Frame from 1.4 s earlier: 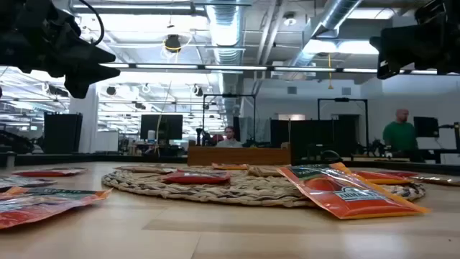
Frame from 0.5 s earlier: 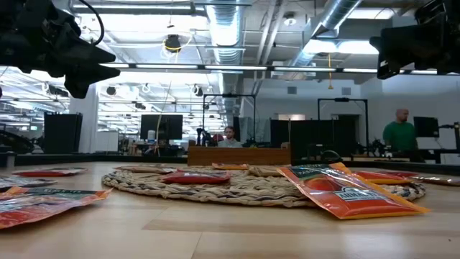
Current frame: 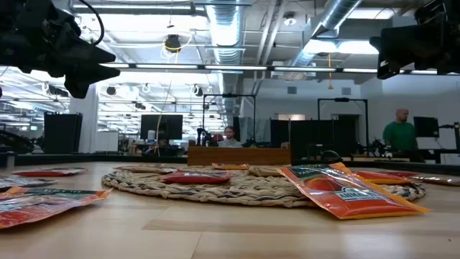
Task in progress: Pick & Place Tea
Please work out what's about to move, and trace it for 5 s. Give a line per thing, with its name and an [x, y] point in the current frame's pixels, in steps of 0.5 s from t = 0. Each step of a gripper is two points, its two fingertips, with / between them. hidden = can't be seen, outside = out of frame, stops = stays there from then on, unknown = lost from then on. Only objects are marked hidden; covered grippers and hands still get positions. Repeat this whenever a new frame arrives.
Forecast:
robot's right gripper: [381, 35]/[371, 41] [381, 35]/[371, 41] [381, 34]/[371, 40] [372, 14]/[366, 22] [382, 45]/[380, 50] [398, 99]/[393, 100] [379, 110]/[372, 113] [399, 135]/[387, 137] [378, 133]/[372, 136] [387, 156]/[380, 156] [383, 176]/[377, 175]

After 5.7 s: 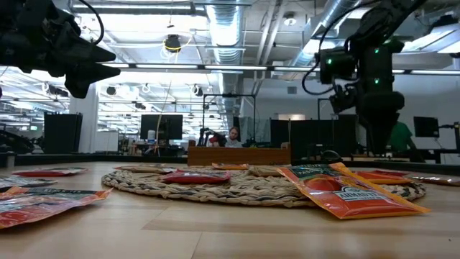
red tea packet: [389, 173] [389, 173] [386, 162] [382, 152] [355, 132] [290, 96] [272, 112] [271, 125] [272, 134] [271, 134] [269, 139]
robot's right gripper: [378, 156]/[375, 156] [393, 179]/[388, 178] [392, 180]/[390, 179] [382, 166]/[382, 166] [337, 112]/[337, 112] [282, 83]/[282, 83] [271, 108]/[271, 108] [269, 123]/[269, 123] [271, 128]/[271, 128] stops

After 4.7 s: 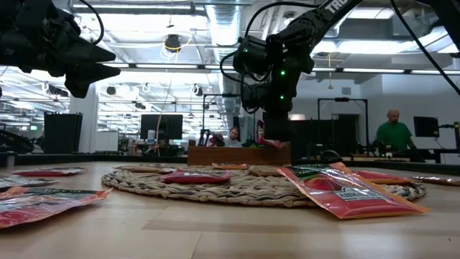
red tea packet: [270, 135] [268, 142] [267, 147] [266, 151] stops
robot's right gripper: [269, 130]/[269, 130] [270, 132]/[269, 128] [275, 117]/[274, 111] [325, 96]/[324, 95] [375, 37]/[371, 43] outside outside outside outside outside outside

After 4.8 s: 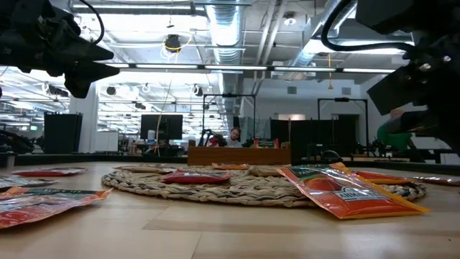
red strawberry tea packet: hidden hidden [458, 127] [400, 114] [342, 102] [284, 89] [280, 103] [275, 116] [271, 128] [271, 130] [269, 132]
robot's right gripper: outside outside outside [370, 51]/[370, 51] [332, 57]/[332, 57] [288, 77]/[288, 77] [268, 105]/[268, 105] [271, 114]/[271, 114] [273, 116]/[273, 116] [271, 116]/[271, 116] [272, 124]/[272, 124]

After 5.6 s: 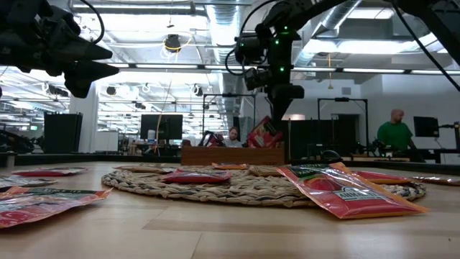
red strawberry tea packet: [265, 135] [267, 129] [267, 127] [268, 127] [269, 127] [270, 128] [269, 129] [266, 135] [262, 145] [261, 150] [261, 150]
robot's right gripper: [275, 125]/[275, 125] [275, 120]/[275, 120] [276, 117]/[276, 117] [276, 117]/[276, 117] [277, 118]/[277, 118] [278, 118]/[278, 118] [276, 118]/[276, 118] [275, 118]/[275, 118] [276, 118]/[275, 117] [279, 113]/[277, 111] [317, 62]/[313, 65]

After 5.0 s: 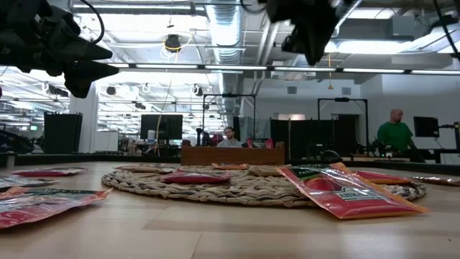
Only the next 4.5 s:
robot's right gripper: [317, 62]/[313, 65] [337, 90]/[330, 95] [333, 125]/[321, 133] [329, 146]/[317, 150] [323, 150]/[313, 153] [330, 166]/[321, 168] [329, 173]/[320, 173] [331, 176]/[327, 176] [322, 164]/[322, 164] [311, 118]/[311, 118]

